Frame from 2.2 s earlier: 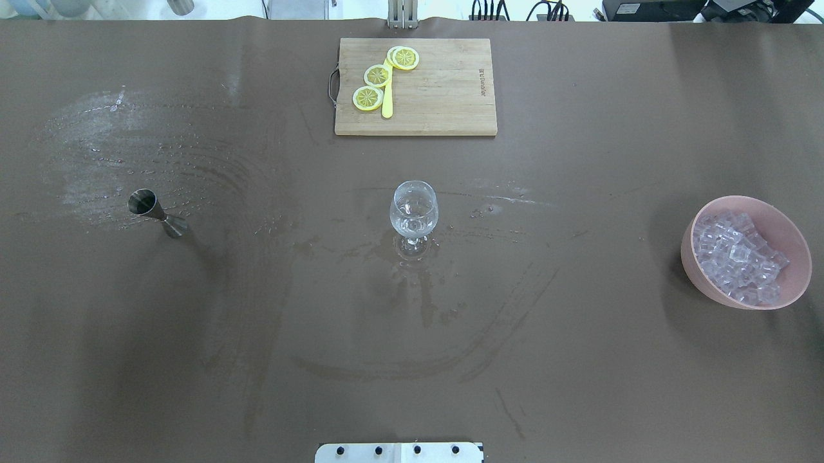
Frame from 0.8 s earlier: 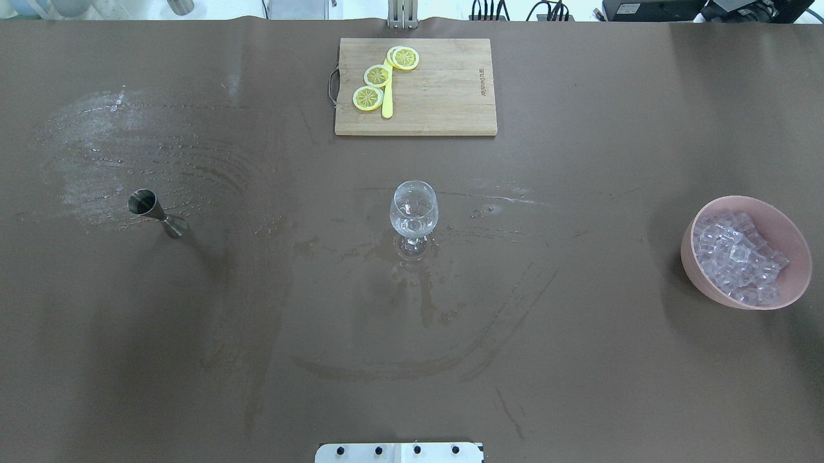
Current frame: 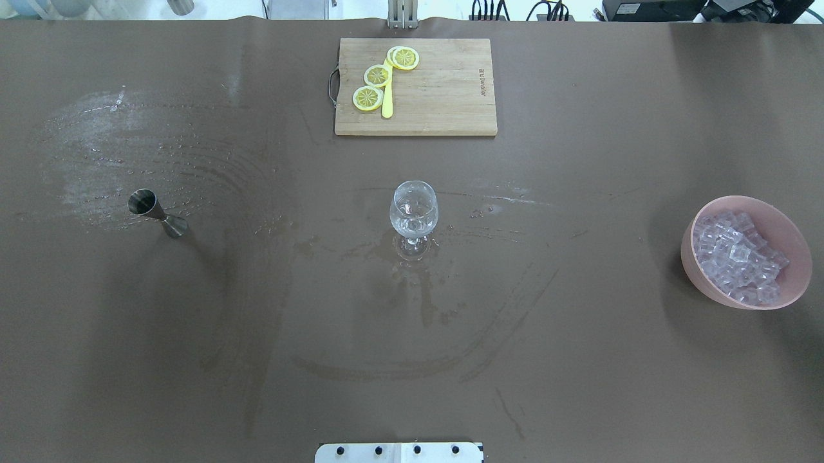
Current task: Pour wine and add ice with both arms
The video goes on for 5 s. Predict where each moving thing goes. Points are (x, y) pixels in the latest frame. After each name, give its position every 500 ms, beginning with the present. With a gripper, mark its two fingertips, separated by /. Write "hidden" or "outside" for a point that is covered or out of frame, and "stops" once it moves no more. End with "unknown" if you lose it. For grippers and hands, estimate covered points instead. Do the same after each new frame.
robot's left gripper: outside outside outside outside/(9, 101) (27, 120)/(72, 134) (60, 159)/(109, 175) (86, 190)/(138, 205) (114, 199)/(165, 211) (123, 203)/(172, 211) (139, 206)/(185, 213) (147, 206)/(192, 213)

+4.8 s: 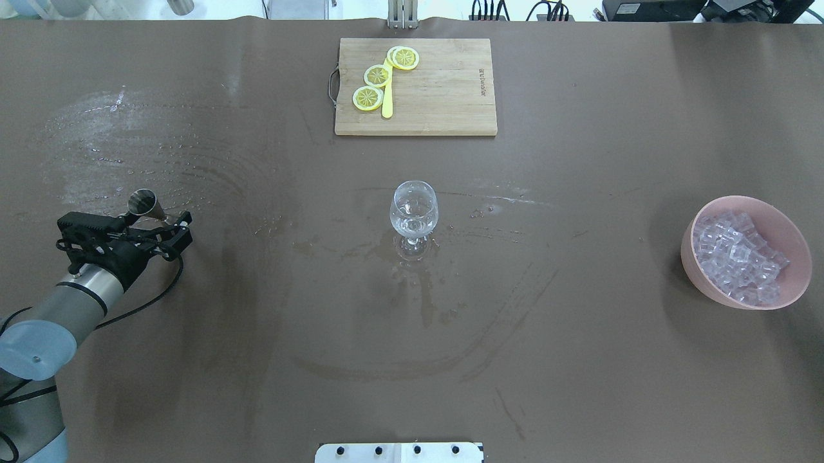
steel double jigger: (157, 213) (157, 213) (157, 213) (158, 213) (158, 211) (169, 210) (224, 212) (260, 220) (296, 211) (313, 186) (332, 173)
robot's left gripper: (145, 206)/(190, 213) (148, 207)/(192, 214) (157, 205)/(187, 210) (167, 205)/(179, 207) (168, 205)/(178, 206) (187, 201)/(197, 204) (238, 202)/(247, 208) (282, 217)/(289, 225) (309, 209)/(315, 219) (326, 185)/(330, 195) (341, 176)/(345, 187)

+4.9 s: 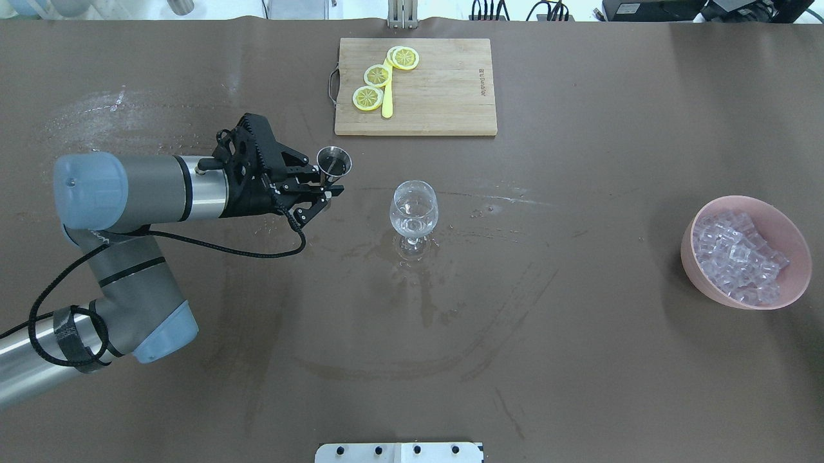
steel double jigger: (330, 174) (346, 169) (358, 166) (364, 170) (370, 182) (378, 189) (385, 192) (387, 189) (390, 186) (393, 183) (391, 176)
robot's left gripper: (339, 177)/(343, 188) (355, 171)/(360, 182) (359, 172)/(364, 183) (362, 179)/(367, 191) (366, 190)/(370, 202) (371, 198)/(375, 210) (375, 201)/(379, 214) (376, 195)/(380, 208) (371, 196)/(375, 208) (369, 192)/(373, 205) (370, 186)/(374, 198)

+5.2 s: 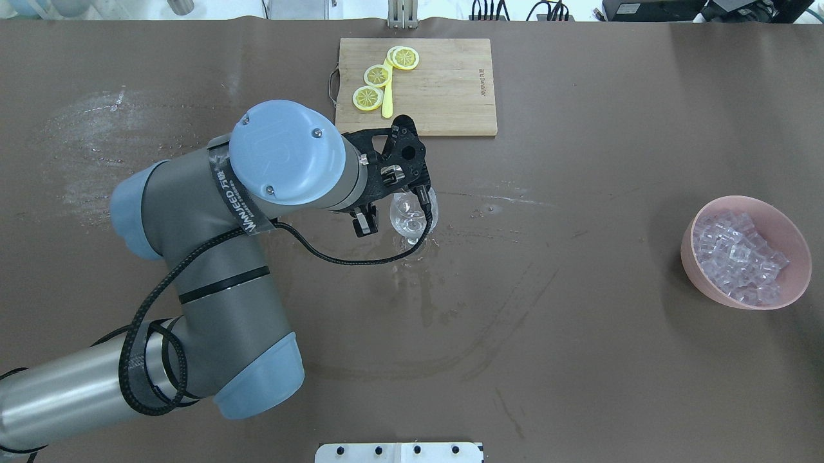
steel double jigger: (390, 174) (390, 169) (390, 167) (394, 177) (397, 184) (400, 190) (403, 194) (406, 195) (400, 178) (390, 150) (379, 121)
robot's left gripper: (368, 184)/(372, 197) (361, 175)/(364, 188) (357, 167)/(360, 180) (355, 171)/(358, 185) (359, 178)/(361, 192) (359, 180)/(361, 193) (360, 182)/(361, 197) (364, 184)/(365, 198) (369, 183)/(370, 197) (368, 165)/(369, 179) (352, 123)/(355, 138)

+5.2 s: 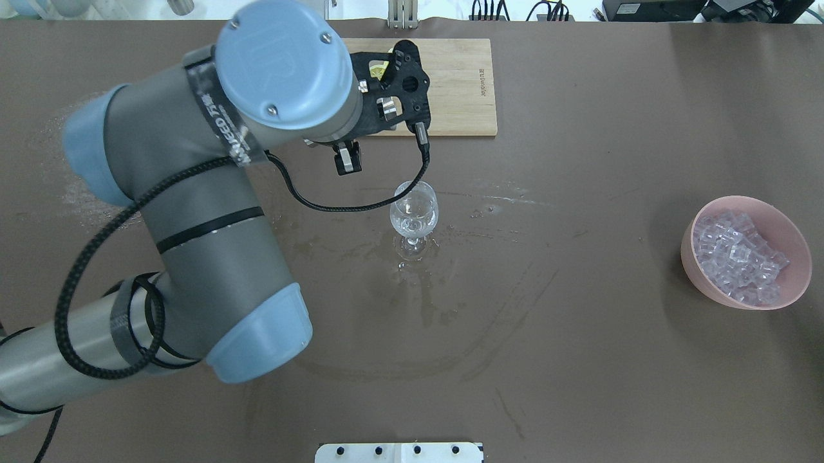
steel double jigger: (375, 109) (315, 114) (254, 118) (207, 124) (194, 134) (182, 145) (166, 169) (149, 188) (133, 192) (122, 189) (119, 187)
robot's left gripper: (339, 110)/(343, 125) (300, 103)/(308, 114) (255, 109)/(265, 116) (210, 129)/(220, 134) (185, 127)/(193, 130) (185, 135)/(194, 137) (191, 171)/(201, 173) (155, 186)/(165, 189) (132, 184)/(143, 187) (121, 180)/(131, 183) (133, 181)/(143, 185)

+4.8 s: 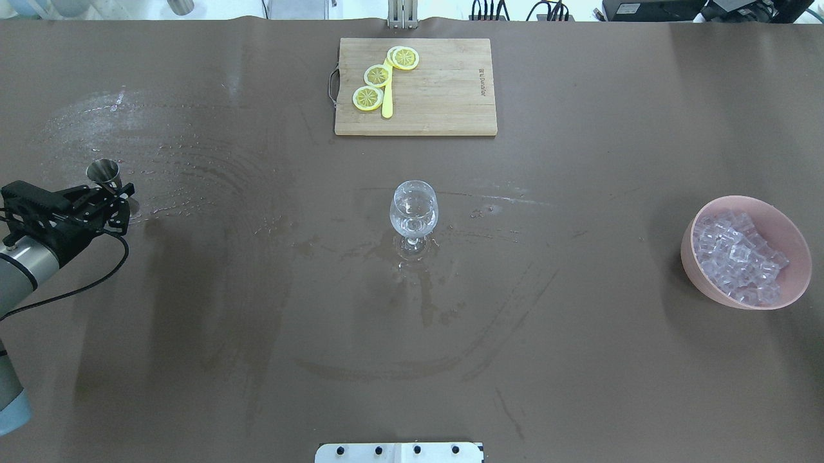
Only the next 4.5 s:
steel double jigger: (116, 188) (123, 186) (129, 186) (132, 192) (135, 195) stops
robot's left gripper: (124, 181)/(134, 185) (139, 180)/(149, 184) (141, 182)/(151, 186) (143, 188)/(153, 192) (143, 188)/(153, 193) (141, 187)/(155, 194) (137, 186)/(158, 196) (121, 185)/(161, 204) (119, 184)/(158, 203) (110, 171)/(149, 191)

